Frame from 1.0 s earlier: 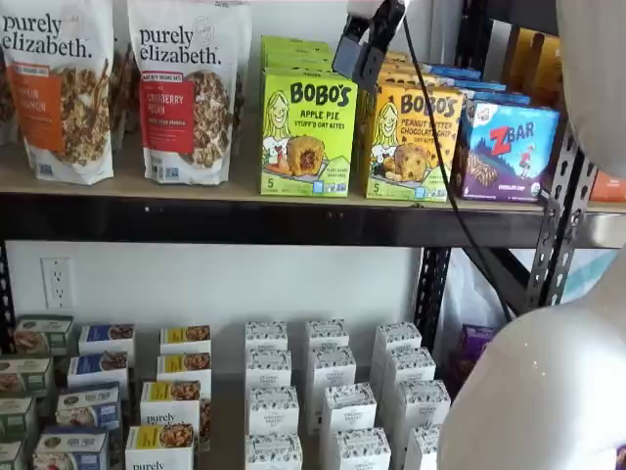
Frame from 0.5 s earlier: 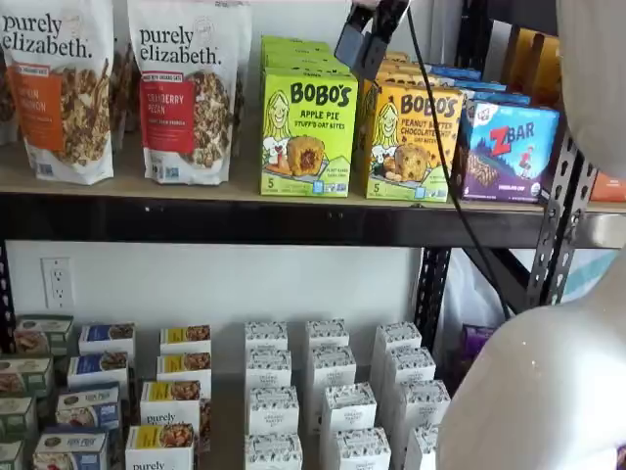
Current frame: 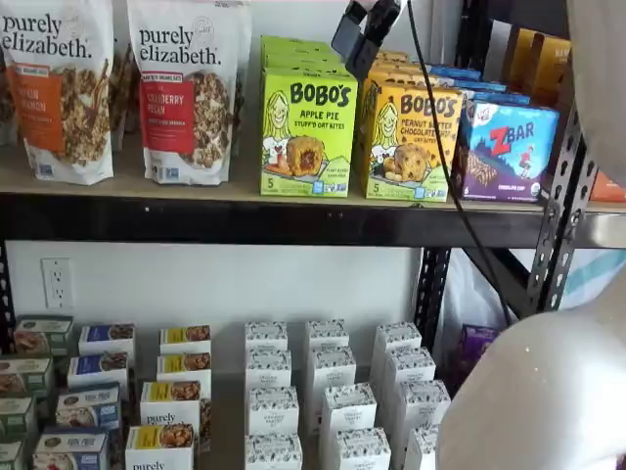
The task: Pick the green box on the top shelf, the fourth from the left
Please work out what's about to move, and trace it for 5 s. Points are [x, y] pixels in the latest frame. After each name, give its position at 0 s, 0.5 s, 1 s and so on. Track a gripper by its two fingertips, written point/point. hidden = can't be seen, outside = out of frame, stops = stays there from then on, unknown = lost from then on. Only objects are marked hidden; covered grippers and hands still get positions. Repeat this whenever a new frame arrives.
black two-finger gripper: [339, 52]/[356, 76] [336, 52]/[351, 78] [333, 52]/[346, 79] [329, 52]/[339, 81] [329, 58]/[340, 86] [328, 64]/[339, 94] [327, 71]/[338, 101] [326, 77]/[336, 108] [325, 81]/[335, 112] stops

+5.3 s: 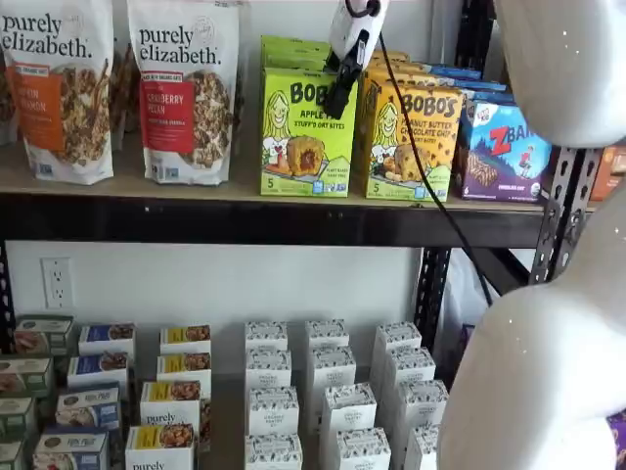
green Bobo's apple pie box: [308, 133] [308, 133] [308, 133] [308, 133] [308, 133] [308, 132] [309, 131] [311, 129] [315, 124] [318, 115] [335, 118]
black two-finger gripper: [325, 84]/[333, 116] [325, 87]/[333, 115] [326, 93]/[333, 115] [328, 102]/[332, 116] [329, 107]/[332, 116] [329, 107]/[332, 116] [329, 106]/[332, 115] [331, 102]/[334, 110] [335, 95]/[338, 104] [338, 84]/[341, 93] [350, 79]/[354, 88]

